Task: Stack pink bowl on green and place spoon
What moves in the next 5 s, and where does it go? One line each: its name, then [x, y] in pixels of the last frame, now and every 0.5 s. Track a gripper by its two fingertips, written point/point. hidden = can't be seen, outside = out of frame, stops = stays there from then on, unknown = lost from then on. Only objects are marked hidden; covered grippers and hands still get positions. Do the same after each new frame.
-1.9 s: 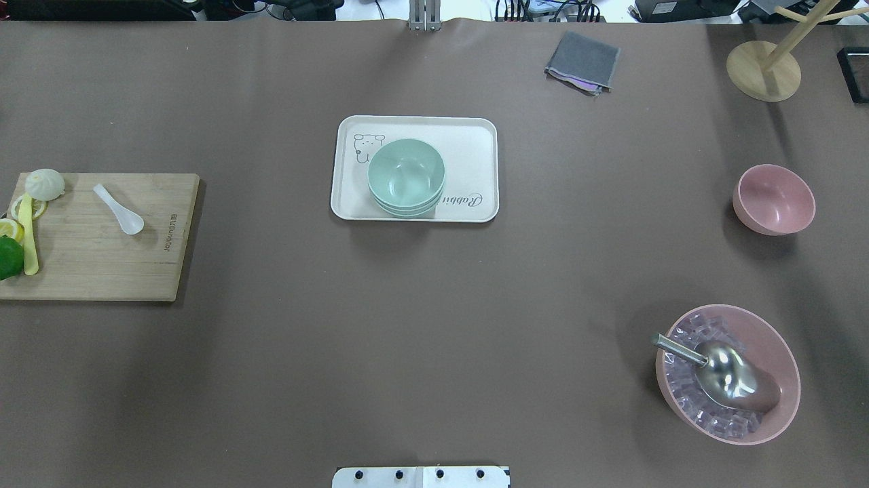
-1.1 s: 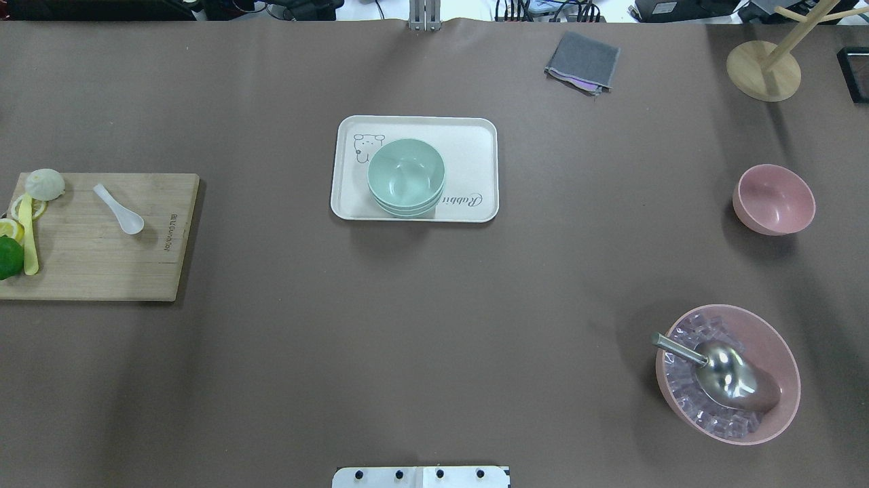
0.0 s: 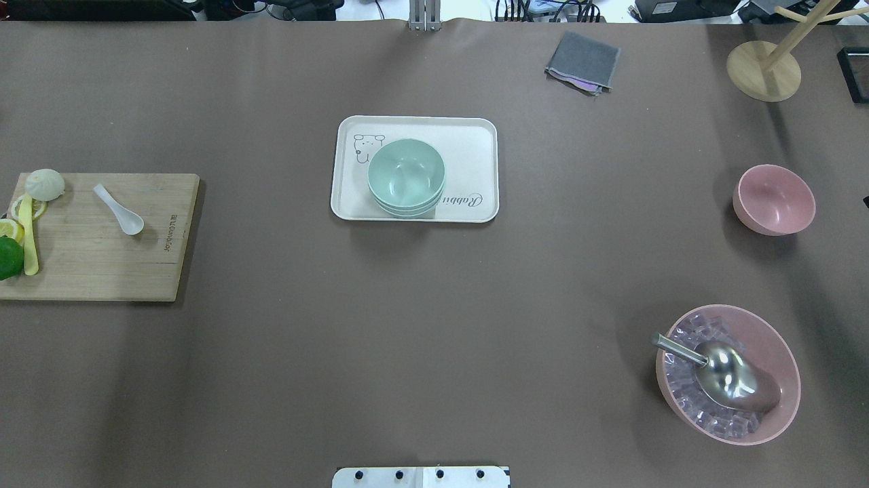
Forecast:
small pink bowl: [774, 199] [774, 199] [774, 199] [774, 199] [759, 192] [674, 152] [565, 143] [487, 167] [431, 183] [423, 184] [415, 186]
robot's left gripper: outside outside outside outside outside outside [26, 192]/[76, 175] [76, 208]/[119, 190] [99, 211]/[132, 198] [108, 211]/[128, 203] [118, 208]/[122, 206]
robot's right gripper: outside [838, 205]/outside [801, 204]/[848, 201] [789, 203]/[825, 202] [790, 197]/[793, 197] [707, 162]/[709, 163] [590, 154]/[593, 155] [498, 183]/[501, 184] [468, 197]/[470, 198] [456, 199]/[459, 200] [454, 198]/[456, 199]

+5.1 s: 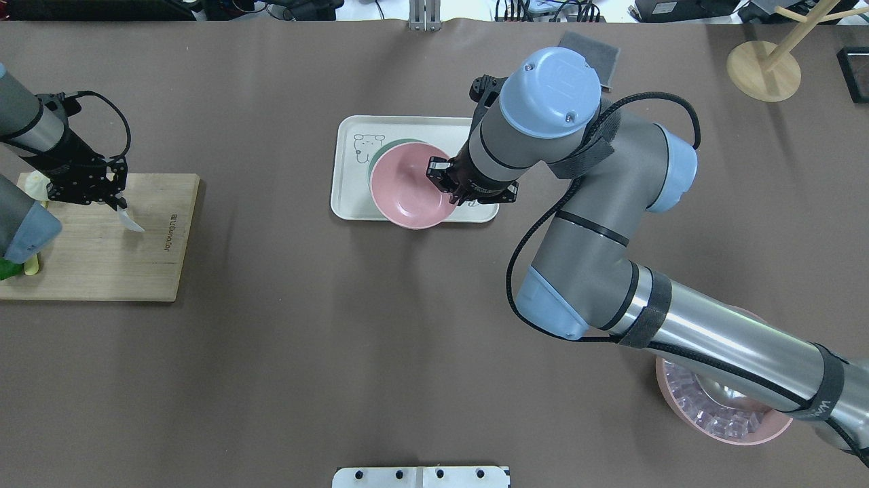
small pink bowl: [414, 186] [406, 173] stops
white ceramic spoon: [124, 216] [134, 207] [168, 198] [243, 185] [319, 172] [378, 161] [397, 158] [392, 168] stops
robot's left gripper: [121, 206]/[124, 204] [136, 193]/[139, 192] [136, 192]/[139, 191] [160, 182]/[163, 181] [283, 168]/[285, 166] [373, 150]/[376, 148] [384, 146]/[389, 142] [336, 165]/[374, 135] [163, 167]/[214, 145] outside/[6, 190] outside
robot's right gripper: [454, 198]/[457, 199] [444, 186]/[447, 186] [438, 177]/[441, 178] [434, 165]/[453, 172] [512, 138]/[561, 157] [623, 134]/[671, 147] [645, 136]/[693, 148] [662, 130]/[710, 143] [748, 140]/[797, 143] [827, 141]/outside outside

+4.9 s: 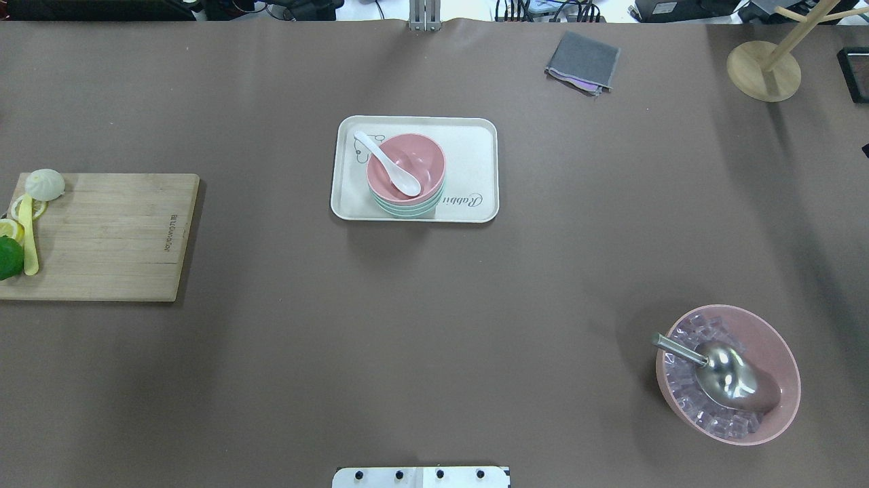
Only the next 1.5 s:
robot's right gripper: [867, 153]/outside outside stops

